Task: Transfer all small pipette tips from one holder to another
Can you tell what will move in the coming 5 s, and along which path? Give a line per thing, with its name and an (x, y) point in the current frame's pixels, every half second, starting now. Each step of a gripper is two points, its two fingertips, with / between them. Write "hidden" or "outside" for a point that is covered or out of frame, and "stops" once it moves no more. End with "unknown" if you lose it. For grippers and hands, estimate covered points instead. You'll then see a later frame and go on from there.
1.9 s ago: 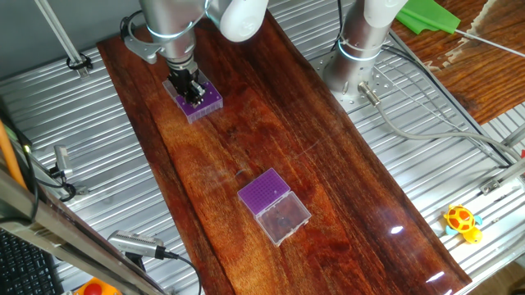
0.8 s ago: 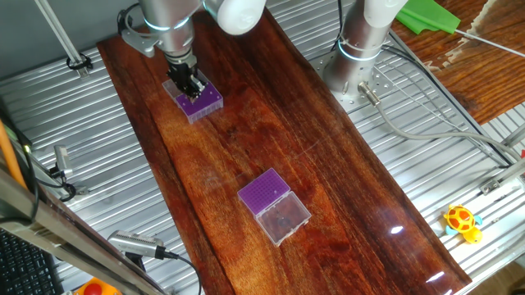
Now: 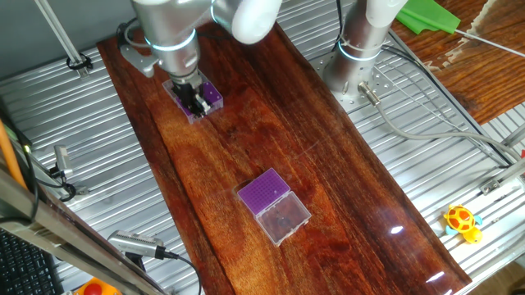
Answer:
small clear pipette tip: (200, 116) (201, 117) (208, 122) (226, 135) (245, 148) (266, 174) (270, 182) stops
gripper: (199, 117)/(198, 116) (200, 118)/(199, 118) (207, 121)/(206, 121) (234, 141)/(233, 140) (240, 145)/(239, 144) (260, 172)/(259, 171) (265, 178)/(264, 178) (267, 180)/(266, 180) stops

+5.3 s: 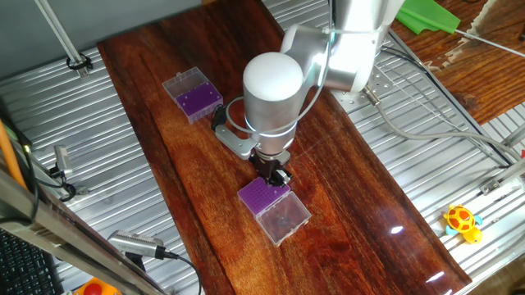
gripper: (269, 183)/(269, 182) (269, 183)/(269, 183) (270, 185)/(269, 184) (270, 186)/(268, 184) (269, 184)/(260, 177) (252, 161)/(248, 158) (246, 149)/(246, 149) (246, 150)/(246, 150) (232, 136)/(232, 136) (216, 125)/(216, 125) (214, 124)/(214, 124)

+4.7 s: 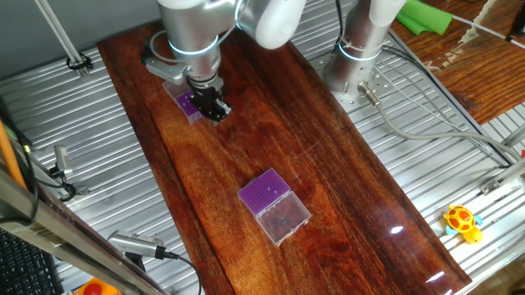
green net with metal handle: (430, 17) (426, 13) (419, 8) (422, 6) (420, 11) (415, 15) (417, 12) (419, 12) (423, 12) (429, 13) (432, 14)
gripper: (215, 123)/(215, 123) (215, 124)/(215, 124) (204, 112)/(204, 112) (186, 100)/(186, 100) (182, 98)/(176, 96) (183, 100)/(177, 98) (186, 102)/(180, 100) stops

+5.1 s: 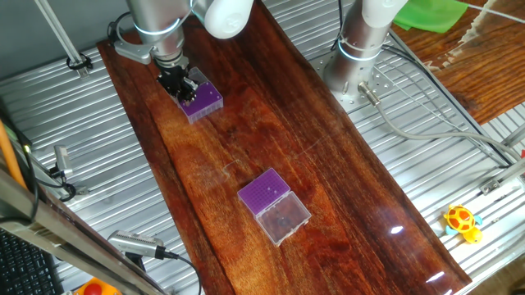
green net with metal handle: (433, 14) (432, 24) stops

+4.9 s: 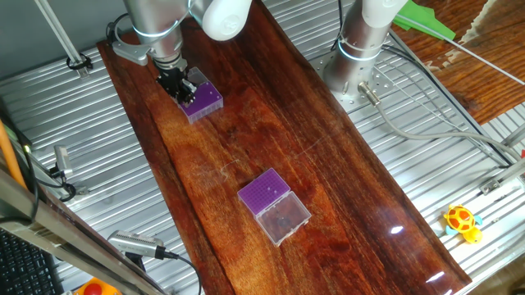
small clear pipette tip: (185, 104) (185, 104) (185, 104) (185, 104) (185, 104) (185, 103) (185, 99) (190, 105) (201, 122) (203, 129) (203, 128)
gripper: (186, 105)/(181, 103) (185, 105)/(182, 103) (185, 105)/(182, 103) (185, 105)/(182, 103) (185, 105)/(182, 103) (184, 104)/(183, 104) (186, 96)/(185, 95) (187, 99)/(186, 99) (198, 119)/(197, 118) (203, 127)/(202, 127) (203, 127)/(202, 126)

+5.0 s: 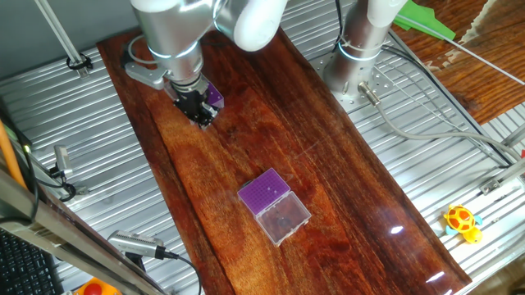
small clear pipette tip: (203, 128) (215, 142) (226, 157) (239, 175) (235, 170) (239, 175) (243, 178) (248, 185) (251, 189) stops
gripper: (203, 127)/(202, 126) (204, 131)/(204, 131) (224, 156)/(224, 155) (235, 171)/(234, 170) (232, 168)/(231, 167) (231, 168)/(230, 168) (245, 179)/(244, 179) (247, 188)/(246, 187) stops

